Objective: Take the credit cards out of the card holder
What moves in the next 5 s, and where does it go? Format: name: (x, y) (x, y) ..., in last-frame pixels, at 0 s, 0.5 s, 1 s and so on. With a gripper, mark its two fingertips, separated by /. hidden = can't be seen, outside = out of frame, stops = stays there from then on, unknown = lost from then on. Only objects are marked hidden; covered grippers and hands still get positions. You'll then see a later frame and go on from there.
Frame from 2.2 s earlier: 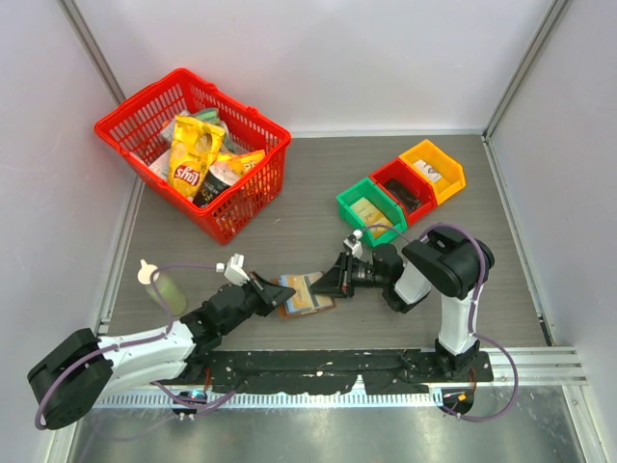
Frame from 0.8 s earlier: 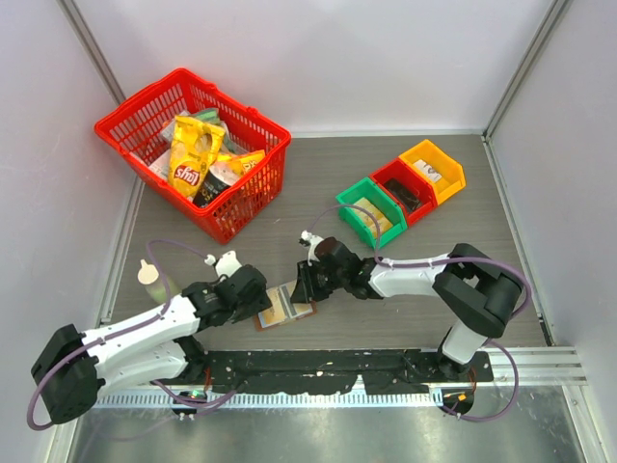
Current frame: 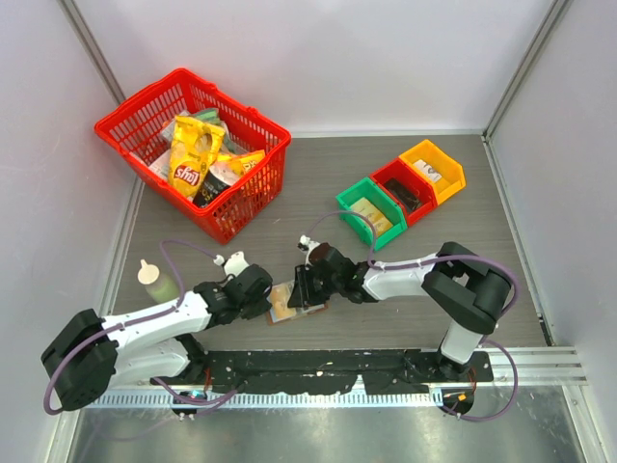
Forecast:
brown card holder: (296, 300) (302, 297) (304, 297) (307, 296) stops
gold credit card: (282, 302) (286, 299) (290, 299) (294, 298) stops
gold credit card: (309, 295) (315, 293) (318, 293) (320, 292) stops
robot's left gripper: (265, 306)/(268, 305) (271, 303)/(271, 303) (272, 303)/(272, 303) (276, 301)/(276, 301) (277, 301)/(277, 301) (278, 301)/(278, 301) (278, 301)/(278, 301) (278, 301)/(278, 301) (272, 305)/(276, 303) (272, 305)/(278, 302) (280, 300)/(281, 300)
robot's right gripper: (290, 305)/(295, 304) (295, 301)/(298, 300) (299, 303)/(299, 303) (307, 296)/(307, 296) (300, 291)/(310, 291) (296, 291)/(304, 290) (300, 293)/(303, 293) (304, 291)/(304, 291) (309, 292)/(309, 292) (300, 292)/(306, 292) (297, 293)/(305, 293)

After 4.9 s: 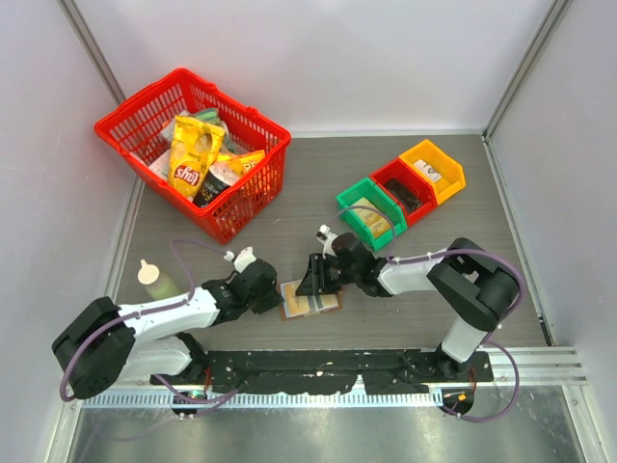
robot's right gripper: (297, 294)/(305, 293) (294, 289)/(300, 290) (295, 287)/(297, 287) (295, 291)/(295, 291) (309, 291)/(309, 291) (307, 289)/(315, 288) stops

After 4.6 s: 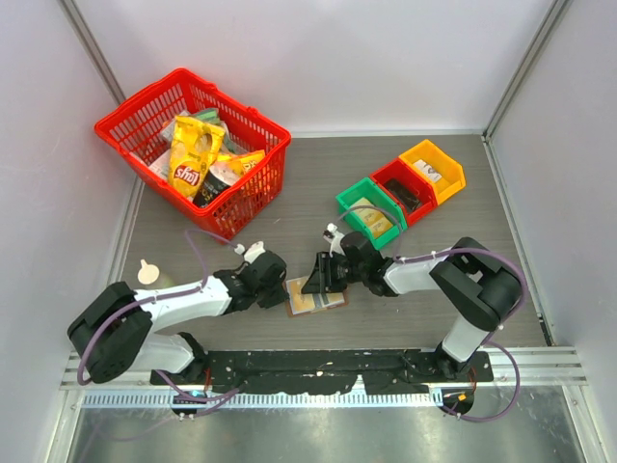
gold credit card: (302, 295) (303, 293) (308, 292) (315, 291) (325, 291) (319, 291) (316, 292) (317, 292) (320, 290) (332, 279) (349, 255)
robot's left gripper: (287, 298)/(287, 298) (287, 298)/(287, 298) (291, 297)/(291, 297) (294, 295)/(294, 295) (293, 294)/(293, 294) (289, 296)/(290, 295) (276, 292)/(285, 288) (299, 291)/(300, 290) (311, 290)/(311, 290) (311, 290)/(311, 290) (295, 240)/(325, 244)
robot's right gripper: (302, 292)/(310, 291) (302, 290)/(306, 290) (292, 296)/(295, 296) (310, 292)/(311, 292) (326, 288)/(328, 288) (333, 289)/(336, 289) (323, 290)/(329, 290) (322, 288)/(329, 288) (322, 288)/(328, 288) (336, 283)/(336, 283) (353, 244)/(354, 244)

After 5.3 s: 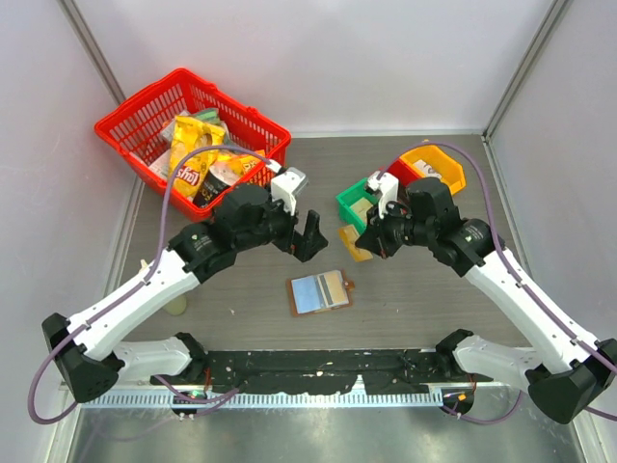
gold credit card: (355, 243) (354, 257) (347, 266) (331, 255) (321, 227) (328, 215) (336, 211) (359, 206) (384, 202) (375, 217) (368, 218)
robot's left gripper: (300, 222)/(328, 242) (327, 239)/(335, 272) (342, 260)/(342, 260) (321, 250)/(321, 250) (308, 226)/(308, 226) (314, 219)/(314, 219) (311, 221)/(312, 221) (263, 214)/(287, 208) (244, 236)/(274, 238) (243, 239)/(274, 244) (245, 241)/(275, 244)
robot's right gripper: (357, 243)/(357, 243) (353, 261)/(353, 261) (351, 265)/(351, 265) (342, 256)/(351, 242) (334, 248)/(343, 245) (334, 223)/(339, 223) (334, 217)/(334, 217) (380, 203)/(380, 203) (388, 203)/(388, 203) (370, 218)/(371, 218) (380, 214)/(394, 219)

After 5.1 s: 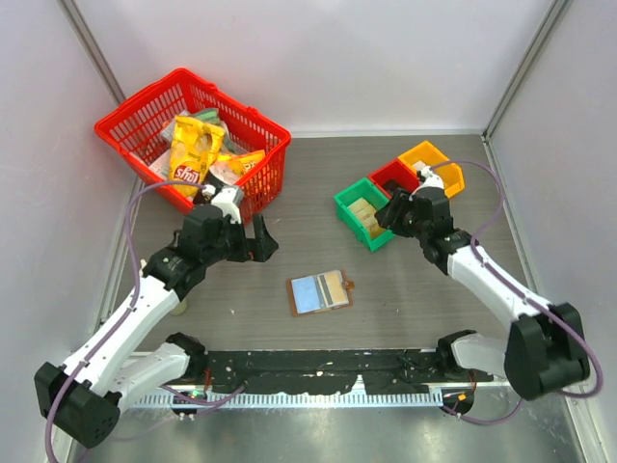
gold credit card: (333, 288) (333, 288) (333, 288) (333, 288) (335, 288) (336, 287) (336, 287) (335, 288) (332, 290) (326, 291) (319, 293)
robot's left gripper: (248, 243)/(278, 245) (277, 269)/(304, 270) (291, 280)/(303, 280) (295, 292)/(302, 292) (298, 291)/(302, 291) (298, 292)/(302, 291) (298, 292)/(302, 291) (298, 292)/(302, 291) (298, 292)/(301, 292) (298, 292)/(302, 292) (289, 282)/(293, 282)
robot's right gripper: (377, 215)/(391, 219) (326, 260)/(341, 258) (328, 281)/(343, 277) (327, 282)/(340, 279) (331, 282)/(344, 278) (331, 283)/(344, 280) (330, 283)/(343, 280) (329, 283)/(344, 279) (328, 284)/(338, 282) (314, 287)/(323, 285) (305, 294)/(317, 290)

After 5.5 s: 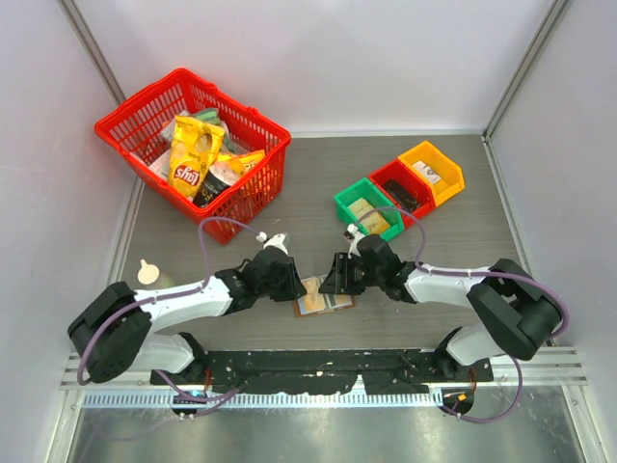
brown card holder: (323, 294) (324, 294) (323, 292) (322, 291) (325, 291) (327, 294) (333, 293) (344, 286) (341, 285) (333, 285) (327, 286)
gold credit card: (312, 294) (312, 294) (311, 293) (311, 293) (317, 290) (327, 293) (338, 290) (353, 282) (353, 278) (347, 275) (342, 273)
robot's left gripper: (303, 291)/(305, 291) (302, 297)/(302, 297) (301, 297)/(301, 297) (302, 297)/(302, 297) (304, 296)/(304, 296) (304, 296)/(304, 296) (304, 287)/(307, 287) (324, 290)/(327, 290) (311, 283)/(315, 283) (307, 241)/(333, 255) (322, 254)/(331, 278)
robot's right gripper: (320, 291)/(329, 291) (317, 291)/(325, 292) (315, 292)/(320, 293) (305, 292)/(307, 293) (314, 290)/(316, 291) (326, 291)/(327, 291) (336, 289)/(337, 289) (347, 283)/(348, 283) (358, 271)/(359, 271) (344, 268)/(345, 267) (335, 278)/(335, 277)

